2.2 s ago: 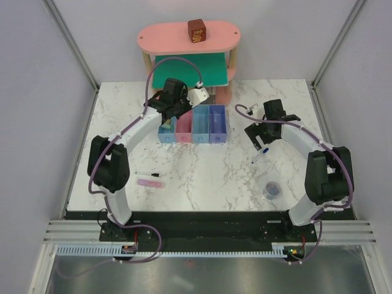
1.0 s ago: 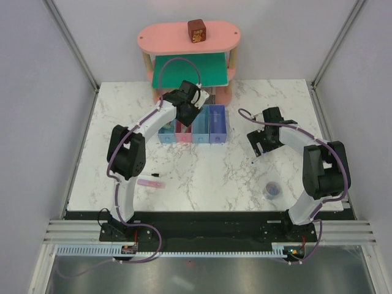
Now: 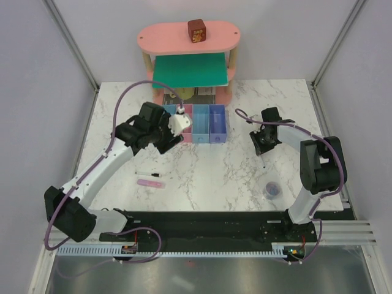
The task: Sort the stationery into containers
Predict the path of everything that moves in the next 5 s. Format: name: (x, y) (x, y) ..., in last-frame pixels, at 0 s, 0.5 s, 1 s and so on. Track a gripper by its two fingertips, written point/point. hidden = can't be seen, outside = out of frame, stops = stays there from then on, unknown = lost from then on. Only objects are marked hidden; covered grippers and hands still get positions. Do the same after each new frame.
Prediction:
blue-capped white marker: (262, 158) (263, 145) (257, 128) (244, 122) (226, 123) (213, 121) (215, 124) (218, 124) (222, 124) stops
pink highlighter: (151, 183) (151, 183) hidden hidden hidden (157, 185) (164, 188) (164, 188) (164, 188) hidden (166, 189)
robot's left gripper: (165, 133)/(172, 146) (155, 169)/(157, 186) (158, 175)/(156, 192) (161, 175)/(160, 186) (161, 184)/(161, 184) (166, 175)/(166, 175) (179, 142)/(179, 142) (170, 157)/(171, 169) (160, 177)/(160, 190) (158, 188)/(157, 200) (160, 192)/(160, 192)
robot's right gripper: (257, 154)/(260, 153) (261, 140)/(262, 139) (259, 116)/(261, 115) (237, 123)/(239, 121) (222, 120)/(223, 118) (209, 117)/(210, 116) (216, 122)/(218, 121) (213, 123)/(224, 113) (215, 113)/(227, 100) (225, 115)/(238, 99) (229, 119)/(242, 103)

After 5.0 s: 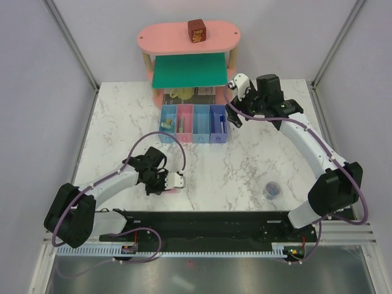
pink highlighter: (165, 190) (175, 176) (192, 140) (189, 119) (188, 122) stops
round clear paper clip jar: (272, 190) (272, 190) (272, 190) (272, 190) (272, 190) (272, 190) (272, 190) (272, 190) (272, 190) (272, 184) (271, 167)
robot's left gripper: (160, 192)/(160, 192) (170, 178)/(170, 179) (185, 147)/(185, 147) (184, 125)/(184, 125) (185, 124)/(186, 124) (180, 120)/(190, 124) (166, 127)/(173, 139) (152, 164)/(152, 178) (147, 164)/(147, 177) (149, 166)/(148, 172) (150, 176)/(150, 176)
robot's right gripper: (228, 118)/(242, 103) (233, 125)/(247, 109) (249, 134)/(266, 122) (257, 139)/(273, 126) (265, 168)/(279, 151) (270, 187)/(278, 167) (272, 192)/(277, 172) (272, 197)/(276, 178) (271, 195)/(273, 182) (271, 189)/(274, 177) (270, 172)/(275, 159)

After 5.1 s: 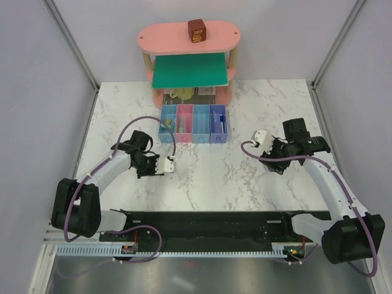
black-capped white marker: (153, 174) (189, 145) (214, 118) (221, 119) hidden (212, 126) stops
round clear paper clip jar: (271, 165) (265, 138) (265, 136) (266, 137) (262, 135) (241, 126) (214, 117) (203, 121) (201, 124) stops
robot's left gripper: (152, 174)/(152, 174) (189, 147)/(189, 147) (216, 119)/(216, 119) (221, 120)/(222, 121) (215, 117)/(222, 122) (183, 120)/(190, 129) (162, 144)/(163, 146) (154, 147)/(156, 150) (148, 139)/(160, 159) (144, 138)/(158, 159) (141, 138)/(156, 158)
robot's right gripper: (269, 169)/(275, 156) (262, 141)/(271, 129) (263, 139)/(273, 128) (265, 139)/(275, 128) (262, 140)/(271, 128) (240, 130)/(246, 119) (214, 118)/(219, 106) (205, 127)/(208, 115) (202, 129)/(204, 118) (200, 132)/(203, 116) (202, 125)/(207, 105)

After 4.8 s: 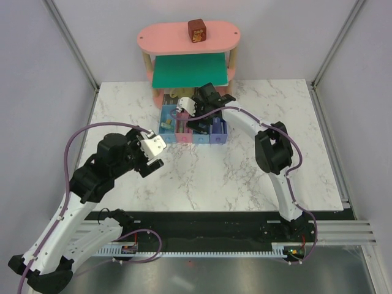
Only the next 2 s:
robot's left gripper: (143, 138)/(157, 158) (139, 139)/(156, 158) (139, 145)/(158, 159) (135, 144)/(155, 157) (134, 144)/(154, 158)
robot's right gripper: (198, 132)/(201, 114) (222, 128)/(233, 107) (261, 154)/(280, 136) (264, 153)/(284, 136) (265, 153)/(285, 136)

